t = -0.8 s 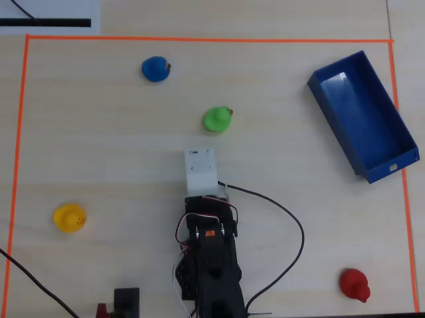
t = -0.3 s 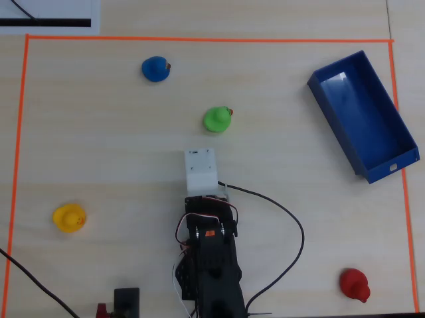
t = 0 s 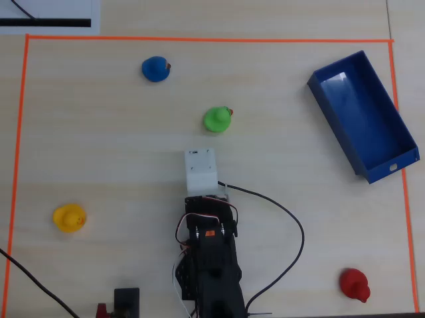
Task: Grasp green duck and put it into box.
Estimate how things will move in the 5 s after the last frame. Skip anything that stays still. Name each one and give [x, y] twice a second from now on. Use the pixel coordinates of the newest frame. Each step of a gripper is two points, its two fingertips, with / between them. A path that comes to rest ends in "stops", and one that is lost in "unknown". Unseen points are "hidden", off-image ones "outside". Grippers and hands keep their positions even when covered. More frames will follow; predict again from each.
green rubber duck: [218, 119] [218, 119] [218, 119] [218, 119] [218, 119] hidden [218, 119] [218, 119] [222, 119] [228, 119] hidden
black robot gripper: [201, 180]/[207, 180] [201, 180]/[207, 180] [201, 180]/[207, 180] [202, 180]/[207, 180] [201, 173]/[207, 172] [197, 129]/[224, 132] [197, 113]/[235, 117] [197, 115]/[235, 118] [205, 115]/[236, 118] [241, 106]/[263, 111] [306, 88]/[324, 98]

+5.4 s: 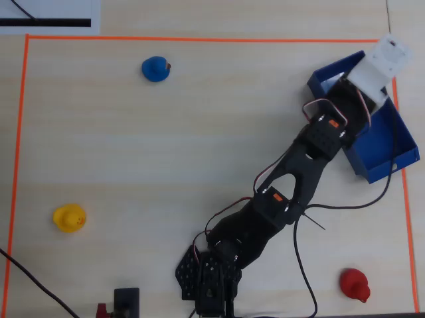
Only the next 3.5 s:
black robot gripper: [358, 74]/[373, 87] [363, 91]/[377, 106] [368, 109]/[381, 124] [359, 103]/[381, 126] [288, 113]/[309, 126] [216, 133]/[233, 134] [203, 169]/[209, 169] [199, 180]/[205, 179]

